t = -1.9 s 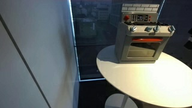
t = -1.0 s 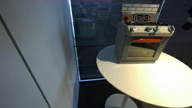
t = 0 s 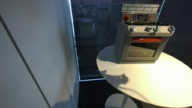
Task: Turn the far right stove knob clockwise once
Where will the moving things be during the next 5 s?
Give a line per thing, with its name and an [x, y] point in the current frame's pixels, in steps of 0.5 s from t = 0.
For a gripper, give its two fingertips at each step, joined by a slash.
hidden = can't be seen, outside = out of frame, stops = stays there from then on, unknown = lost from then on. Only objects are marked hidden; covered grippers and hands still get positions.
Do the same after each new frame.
black robot gripper: outside [186, 1]/[191, 2] [188, 4]/[191, 6] [188, 4]/[191, 6] [190, 4]/[191, 6] outside outside [190, 12]/[191, 16] [186, 14]/[191, 19] [183, 16]/[191, 21] [179, 20]/[191, 23]

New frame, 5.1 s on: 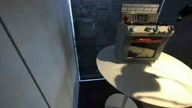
black robot gripper: [177, 21]/[191, 24] [172, 25]/[186, 26] [168, 27]/[182, 28] [168, 28]/[179, 29] [168, 28]/[178, 29] [168, 28]/[178, 29] [169, 28]/[176, 29] [169, 28]/[172, 29] [170, 27]/[172, 28] stops

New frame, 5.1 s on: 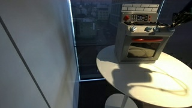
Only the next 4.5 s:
black robot gripper: [171, 27]/[172, 28] [171, 27]/[173, 27] [172, 26]/[173, 27] [173, 25]/[174, 25] [175, 22]/[176, 21] [176, 20]/[178, 17] outside outside outside outside

